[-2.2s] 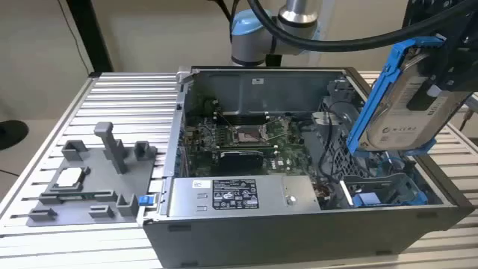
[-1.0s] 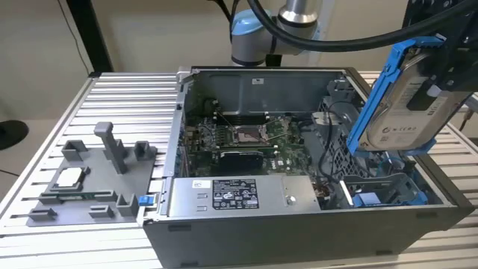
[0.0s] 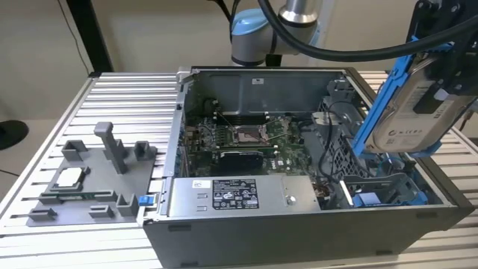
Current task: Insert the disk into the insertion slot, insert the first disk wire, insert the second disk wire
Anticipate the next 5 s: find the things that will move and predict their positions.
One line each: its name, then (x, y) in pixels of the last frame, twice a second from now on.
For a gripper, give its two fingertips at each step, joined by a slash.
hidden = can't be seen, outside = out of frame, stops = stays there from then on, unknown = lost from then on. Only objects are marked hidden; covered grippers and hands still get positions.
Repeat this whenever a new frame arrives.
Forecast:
hard disk in blue caddy: (422, 105) (423, 106) (423, 107) (423, 107) (423, 111) (423, 115) (423, 119) (421, 123) (419, 127) stops
gripper: (416, 104)/(416, 104) (416, 105)/(416, 105) (416, 105)/(416, 105) (416, 105)/(416, 105) (418, 107)/(418, 107) (420, 113)/(420, 113) (419, 118)/(419, 118) (416, 122)/(416, 122) (414, 125)/(414, 125) stops

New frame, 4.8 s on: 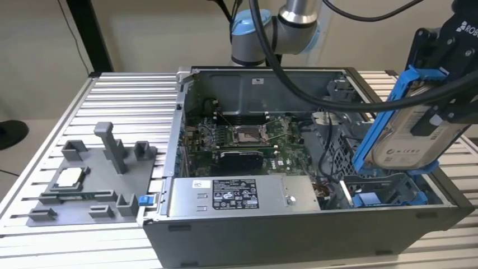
hard disk in blue caddy: (419, 128) (418, 129) (417, 131) (416, 132) (412, 136) (410, 140) (408, 143) (407, 145) (404, 148) (402, 151) (401, 153)
gripper: (414, 125)/(414, 125) (413, 127)/(413, 127) (412, 127)/(412, 127) (412, 129)/(412, 129) (408, 135)/(408, 135) (406, 138)/(406, 138) (408, 141)/(408, 141) (406, 143)/(406, 143) (403, 146)/(403, 146) (400, 148)/(400, 148) (400, 149)/(400, 149)

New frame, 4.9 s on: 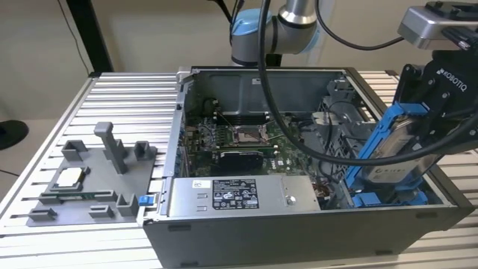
hard disk in blue caddy: (401, 152) (400, 154) (399, 156) (396, 159) (394, 162) (392, 165) (390, 168) (389, 169) (386, 173) (383, 177) (379, 182)
gripper: (400, 149)/(400, 149) (400, 150)/(400, 150) (399, 152)/(399, 152) (397, 155)/(397, 155) (394, 159)/(394, 159) (391, 164)/(391, 164) (388, 167)/(388, 167) (388, 168)/(388, 168) (388, 168)/(388, 168) (388, 168)/(388, 168) (379, 141)/(409, 188)

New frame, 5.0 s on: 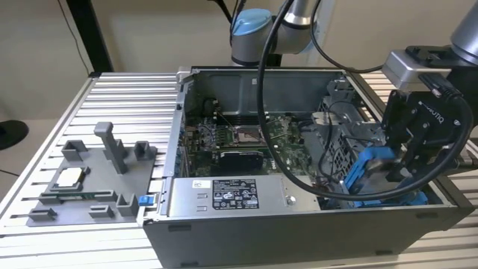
hard disk in blue caddy: (379, 182) (376, 187) (374, 193) (371, 198) stops
gripper: (379, 141)/(409, 188) (380, 140)/(410, 187) (384, 134)/(416, 181) (389, 126)/(423, 173) (389, 125)/(423, 172) (385, 122)/(417, 168) (379, 121)/(410, 165) (378, 120)/(410, 163) (373, 117)/(403, 158) stops

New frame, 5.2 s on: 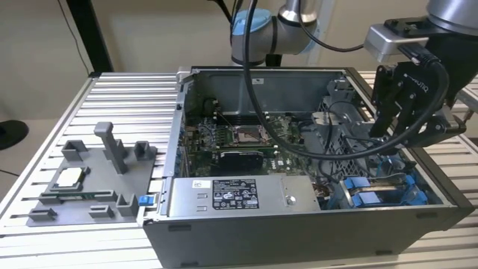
gripper: (371, 119)/(403, 160) (369, 120)/(403, 161) (369, 120)/(405, 161) (369, 120)/(406, 161) (369, 121)/(405, 161) (367, 121)/(403, 162) (366, 121)/(401, 162) (372, 133)/(390, 154) (378, 146)/(378, 146) stops

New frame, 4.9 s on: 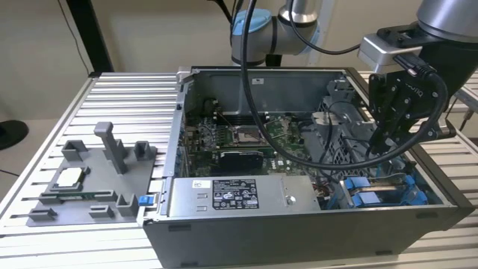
gripper: (378, 146)/(378, 146) (378, 146)/(378, 146) (380, 147)/(380, 147) (385, 151)/(385, 151) (389, 155)/(389, 155) (391, 156)/(391, 156) stops

